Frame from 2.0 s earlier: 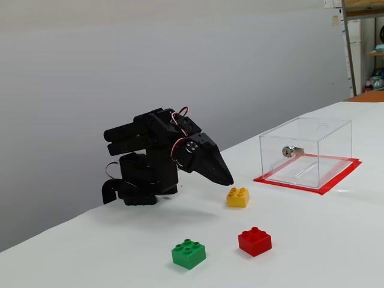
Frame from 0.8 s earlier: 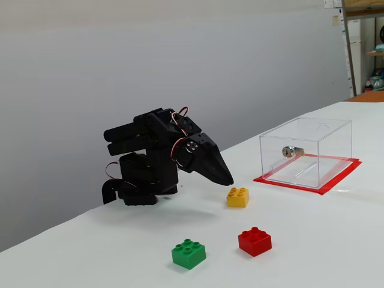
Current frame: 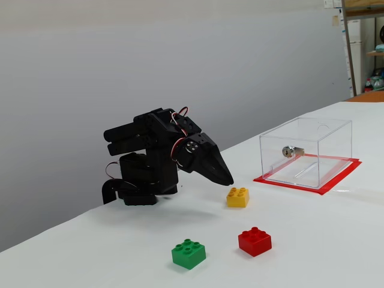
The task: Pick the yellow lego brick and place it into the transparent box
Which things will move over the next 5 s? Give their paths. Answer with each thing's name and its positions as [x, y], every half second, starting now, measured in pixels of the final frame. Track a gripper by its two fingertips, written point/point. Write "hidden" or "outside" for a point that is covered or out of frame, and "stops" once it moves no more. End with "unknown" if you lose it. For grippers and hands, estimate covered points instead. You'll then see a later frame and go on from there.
gripper: [226, 197]/[226, 197] [226, 197]/[226, 197] [227, 195]/[227, 195] [230, 173]/[230, 173] [227, 166]/[224, 168] [223, 171]/[217, 176] [224, 173]/[211, 183] [225, 174]/[212, 185] [226, 174]/[208, 189] [236, 179]/[220, 195] [236, 182]/[225, 199]

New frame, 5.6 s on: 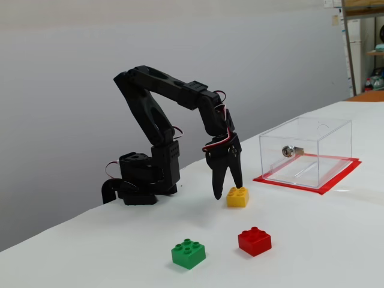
yellow lego brick: [238, 197] [238, 197] [238, 197] [238, 196] [239, 196] [239, 196] [240, 194] [245, 187] [258, 148] [286, 97] [303, 95]
gripper: [238, 189]/[227, 206] [236, 192]/[225, 209] [237, 192]/[226, 209] [238, 194]/[231, 205] [240, 192]/[236, 198] [238, 193]/[234, 199] [238, 193]/[235, 198] [240, 190]/[237, 194] [256, 149]/[254, 153] [279, 93]/[281, 95] [299, 97]/[304, 99]

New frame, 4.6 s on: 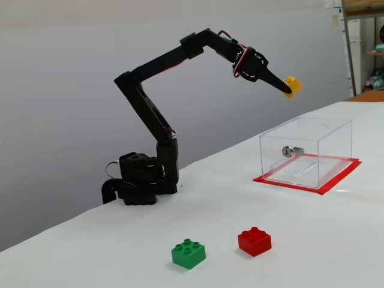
yellow lego brick: [292, 87] [305, 97] [305, 102] [316, 162] [292, 168] stops
gripper: [286, 90]/[288, 92] [300, 99]/[305, 100] [300, 100]/[304, 101] [300, 100]/[309, 103] [300, 100]/[309, 103] [304, 95]/[305, 95] [274, 112]/[274, 112] [233, 157]/[233, 157] [229, 178]/[228, 178] [228, 193]/[228, 193] [226, 196]/[226, 196]

